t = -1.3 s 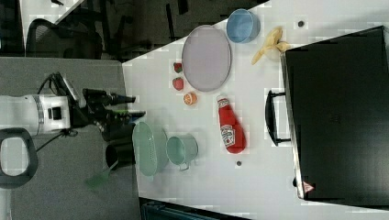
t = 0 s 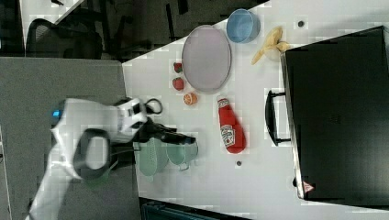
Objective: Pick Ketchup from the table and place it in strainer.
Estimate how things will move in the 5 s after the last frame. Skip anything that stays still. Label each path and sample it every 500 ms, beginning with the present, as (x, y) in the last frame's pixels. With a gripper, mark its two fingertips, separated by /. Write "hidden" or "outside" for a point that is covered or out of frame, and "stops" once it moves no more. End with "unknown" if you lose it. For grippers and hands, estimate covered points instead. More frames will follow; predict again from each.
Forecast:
red ketchup bottle: (231, 128) (231, 128) (231, 128) (228, 127) (222, 125) (185, 119) (131, 117) (117, 140) (127, 148) (142, 153) (149, 155)
robot gripper: (177, 130)/(195, 140) (207, 132)/(215, 132) (221, 129)/(228, 129) (228, 127)/(235, 128) (226, 128)/(232, 129) (193, 125)/(198, 126) (142, 125)/(146, 124) (128, 145)/(129, 147) (125, 150)/(128, 154) (125, 150)/(133, 158) (109, 131)/(116, 149)

